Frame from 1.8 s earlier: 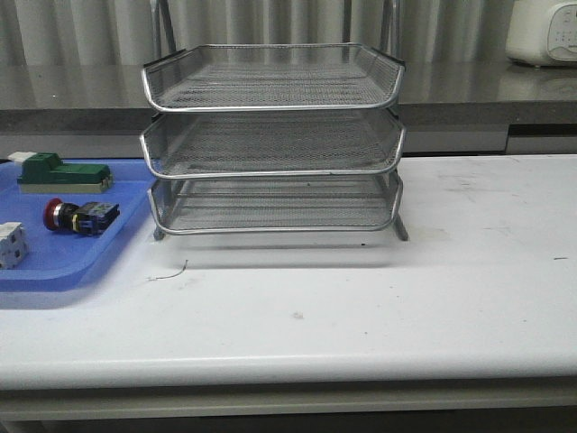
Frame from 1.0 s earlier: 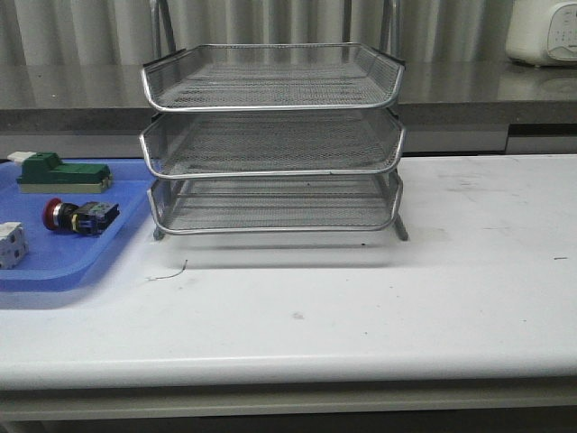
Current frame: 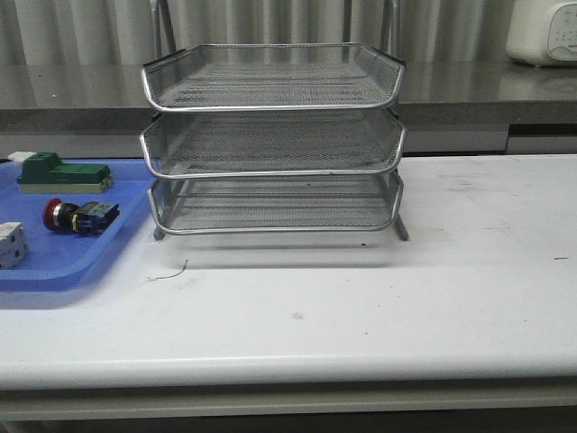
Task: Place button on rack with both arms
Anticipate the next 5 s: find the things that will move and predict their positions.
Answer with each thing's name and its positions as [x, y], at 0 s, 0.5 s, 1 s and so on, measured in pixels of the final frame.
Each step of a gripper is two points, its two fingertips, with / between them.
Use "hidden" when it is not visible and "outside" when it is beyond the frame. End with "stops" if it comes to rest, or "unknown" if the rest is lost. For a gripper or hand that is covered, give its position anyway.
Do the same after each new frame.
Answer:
silver wire mesh tray: [272, 143] [272, 143] [272, 143] [272, 143] [272, 143] [272, 143] [272, 143] [270, 144] [267, 149] [267, 160] [269, 172]
robot's right gripper: outside outside [548, 89]/outside [416, 109]/[472, 142] [389, 128]/[415, 148] [378, 138]/[399, 156] [390, 143]/[397, 150] [387, 145]/[393, 151] [385, 160]/[391, 165] [399, 170]/[405, 175] [420, 195]/[427, 200]

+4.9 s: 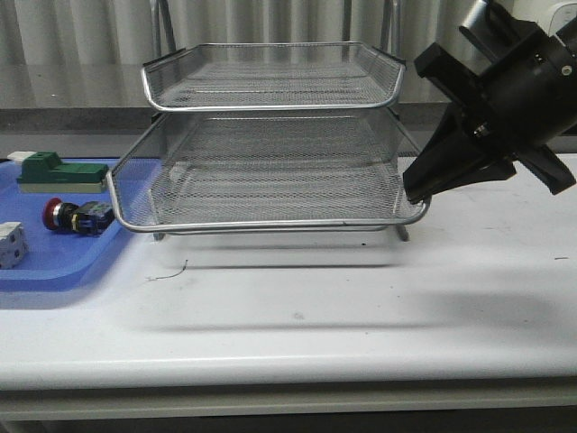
robot's left gripper: outside outside outside outside outside outside outside outside outside/[14, 112] [52, 161]/[69, 175] [80, 185]/[100, 205]
robot's right gripper: [415, 191]/[421, 196] [430, 213]/[437, 219] [425, 207]/[460, 231] [467, 49]/[479, 59] outside outside outside stops

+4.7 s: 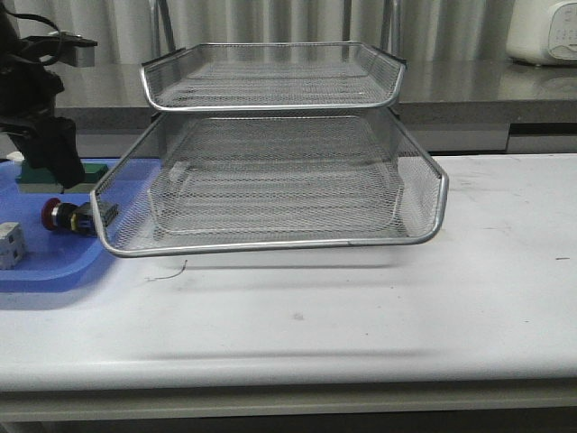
red mushroom push button: [80, 217] [80, 217] [80, 217] [73, 217] [46, 180] [37, 131] [131, 113] [224, 96] [250, 154] [241, 177] [239, 179]
robot's left gripper: [60, 170]/[78, 185] [82, 185]/[103, 206] [83, 221]/[103, 242] [85, 226]/[99, 241] [77, 204]/[87, 213] [23, 131]/[37, 137] [88, 23]/[102, 27] [262, 81]/[276, 86] [277, 149]/[293, 157] [273, 148]/[296, 160] [277, 91]/[289, 94]

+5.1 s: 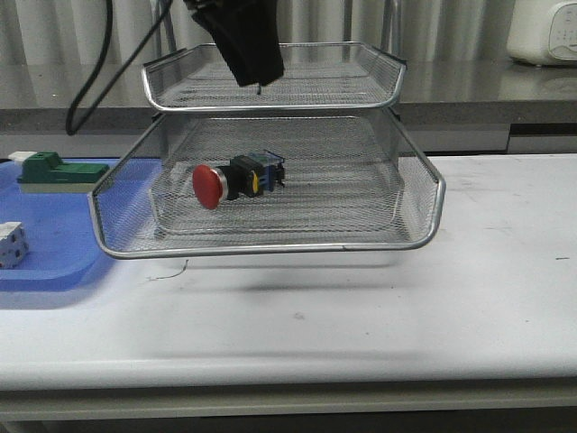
robot's left gripper: [273, 76]/[280, 77] [142, 63]/[142, 63] outside outside outside outside outside outside outside stops

